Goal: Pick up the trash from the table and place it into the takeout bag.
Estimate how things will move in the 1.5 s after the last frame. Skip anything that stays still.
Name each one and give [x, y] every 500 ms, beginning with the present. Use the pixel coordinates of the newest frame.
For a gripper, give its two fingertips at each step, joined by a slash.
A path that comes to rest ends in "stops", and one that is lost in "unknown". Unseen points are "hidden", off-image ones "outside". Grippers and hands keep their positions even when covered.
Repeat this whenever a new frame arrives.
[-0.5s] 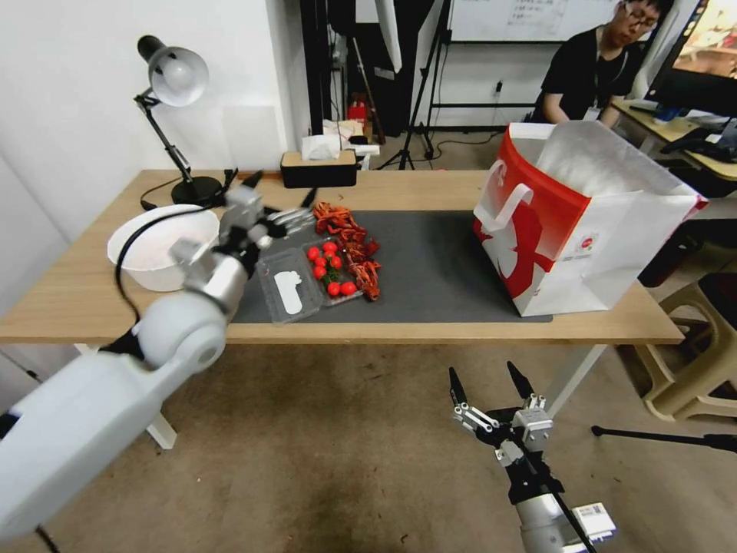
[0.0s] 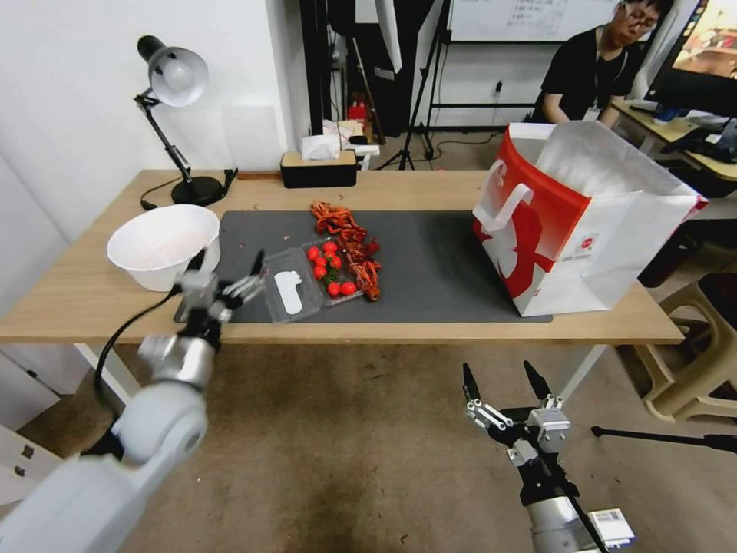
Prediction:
robot's left gripper: [207, 248]/[262, 251] [145, 325]/[205, 322] [141, 346]/[201, 342] [143, 345]/[202, 341]
robot's right gripper: [526, 361]/[468, 363] [541, 355]/[482, 356] stops

